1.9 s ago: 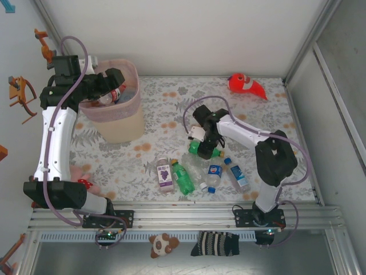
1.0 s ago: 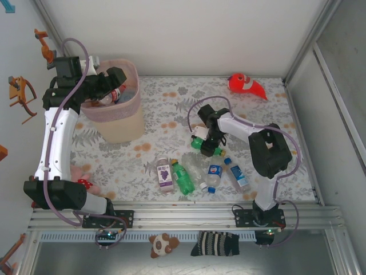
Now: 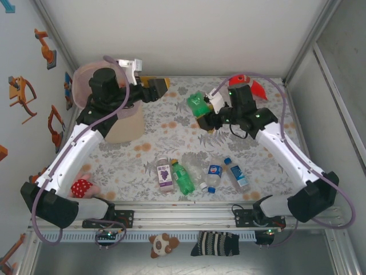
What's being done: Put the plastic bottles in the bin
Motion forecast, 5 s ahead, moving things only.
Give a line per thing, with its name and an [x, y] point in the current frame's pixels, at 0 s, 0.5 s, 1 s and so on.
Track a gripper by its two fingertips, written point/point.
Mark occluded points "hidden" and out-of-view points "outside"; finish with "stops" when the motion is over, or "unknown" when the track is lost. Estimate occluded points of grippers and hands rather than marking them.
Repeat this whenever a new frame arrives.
green soda bottle with yellow cap: [201, 110] [202, 97] [201, 96] [202, 96] [197, 93] [186, 87] [136, 72] [99, 72] [89, 89] [96, 101] [98, 101]
robot's left gripper: [157, 78]/[169, 82] [186, 83]/[195, 94] [198, 85]/[206, 98] [202, 89]/[208, 99] [203, 90]/[208, 98] [186, 79]/[194, 86] [132, 61]/[144, 63] [85, 62]/[99, 61] [81, 80]/[95, 78] [91, 95]/[104, 93] [91, 97]/[108, 94]
robot's right gripper: [197, 120]/[204, 112] [196, 109]/[203, 101] [195, 108]/[203, 101] [196, 108]/[204, 100] [196, 109]/[206, 99] [202, 111]/[214, 98] [203, 110]/[215, 98] [203, 110]/[215, 98] stops

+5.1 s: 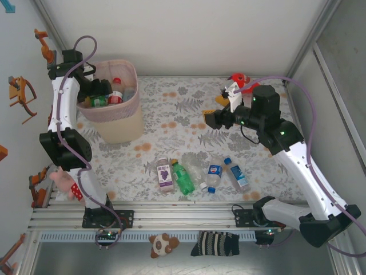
clear water bottle with blue cap: [237, 175] [237, 175] [237, 175] [237, 175] [237, 175] [234, 176] [233, 178] [234, 179] [227, 162] [219, 141] [211, 126]
robot's left gripper: [91, 97]/[108, 93] [88, 92]/[106, 88] [87, 80]/[105, 74] [120, 81]/[132, 76] [144, 89]/[155, 86] [147, 89]/[158, 86] [147, 89]/[158, 86] [149, 89]/[160, 85] [157, 87]/[168, 86] [182, 94]/[188, 101] [197, 103]/[200, 118]
robot's right gripper: [203, 112]/[215, 101] [204, 115]/[216, 104] [209, 123]/[220, 118] [218, 148]/[227, 147] [227, 161]/[234, 160] [230, 160]/[237, 160] [229, 161]/[239, 162] [231, 162]/[237, 163] [234, 143]/[240, 143] [219, 118]/[224, 117] [211, 104]/[214, 100]

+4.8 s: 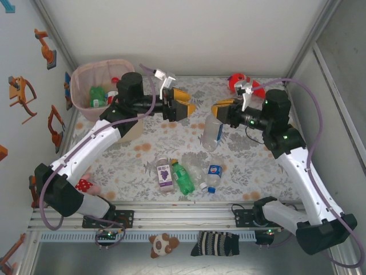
clear water bottle with blue cap: [213, 129] [208, 121] [206, 120] [205, 120] [205, 120] [194, 111] [155, 78] [137, 76] [126, 82] [123, 86] [126, 88]
robot's left gripper: [191, 98]/[194, 110] [206, 109]/[206, 127] [210, 109]/[209, 123] [213, 112]/[212, 126] [214, 114]/[212, 126] [203, 105]/[204, 117] [156, 68]/[166, 75] [109, 56]/[119, 55] [115, 76]/[124, 72] [120, 89]/[130, 84] [115, 88]/[128, 82]
robot's right gripper: [212, 108]/[216, 105] [209, 103]/[210, 98] [206, 104]/[208, 99] [206, 105]/[208, 99] [206, 105]/[208, 99] [213, 108]/[221, 96] [217, 105]/[226, 94] [216, 105]/[226, 94] [217, 106]/[227, 95] stops

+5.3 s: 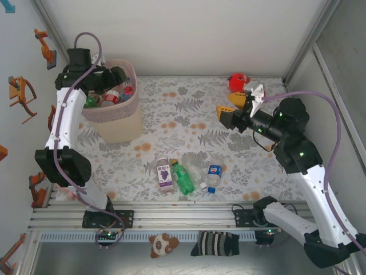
Pepsi bottle with blue label: [214, 174] [214, 174] [214, 174] [214, 174] [214, 174] [214, 174] [215, 173] [217, 173] [218, 153] [219, 129] [217, 119]
robot's left gripper: [112, 84]/[124, 78] [125, 87]/[133, 83] [125, 87]/[134, 83] [118, 81]/[127, 77] [119, 87]/[129, 83] [120, 87]/[129, 82] [120, 86]/[129, 82] [121, 85]/[130, 82] [134, 82]/[142, 81] [165, 90]/[171, 98] [203, 107]/[207, 118]
robot's right gripper: [217, 107]/[227, 98] [217, 109]/[227, 100] [216, 109]/[226, 104] [220, 123]/[231, 124] [217, 148]/[228, 151] [212, 159]/[226, 164] [211, 160]/[223, 165] [213, 159]/[223, 164] [216, 139]/[227, 142] [216, 111]/[226, 110] [215, 100]/[225, 98]

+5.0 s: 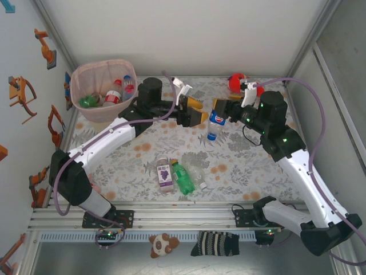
Pepsi bottle with blue label: [217, 119] [218, 117] [218, 115] [218, 114] [210, 106] [181, 86] [137, 72] [111, 72] [112, 82] [114, 91] [115, 93]
robot's left gripper: [202, 107]/[206, 117] [214, 113]/[217, 124] [218, 120]/[219, 129] [218, 121]/[218, 129] [211, 114]/[213, 123] [182, 94]/[188, 101] [132, 80]/[142, 82] [107, 84]/[116, 82] [111, 101]/[121, 97] [106, 99]/[120, 94] [100, 90]/[115, 86]
robot's right gripper: [215, 100]/[225, 98] [215, 99]/[225, 97] [216, 95]/[226, 93] [215, 96]/[227, 94] [222, 96]/[236, 94] [226, 100]/[240, 98] [225, 101]/[239, 99] [222, 101]/[236, 99] stops

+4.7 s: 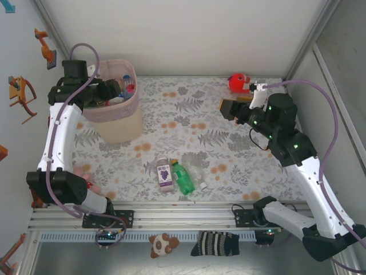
grape juice bottle with purple label: [165, 175] [165, 175] [165, 175] [165, 175] [165, 175] [165, 175] [164, 175] [164, 175] [162, 175] [158, 165] [154, 131]
robot's left gripper: [103, 95]/[117, 90] [110, 92]/[124, 89] [136, 109]/[151, 108] [148, 145]/[162, 143] [153, 165]/[169, 163] [155, 171]/[171, 169] [156, 172]/[172, 170] [155, 172]/[172, 170] [157, 173]/[170, 172] [154, 163]/[167, 163] [149, 126]/[163, 126]
robot's right gripper: [222, 101]/[236, 99] [222, 101]/[236, 100] [221, 102]/[235, 101] [218, 105]/[232, 104] stops

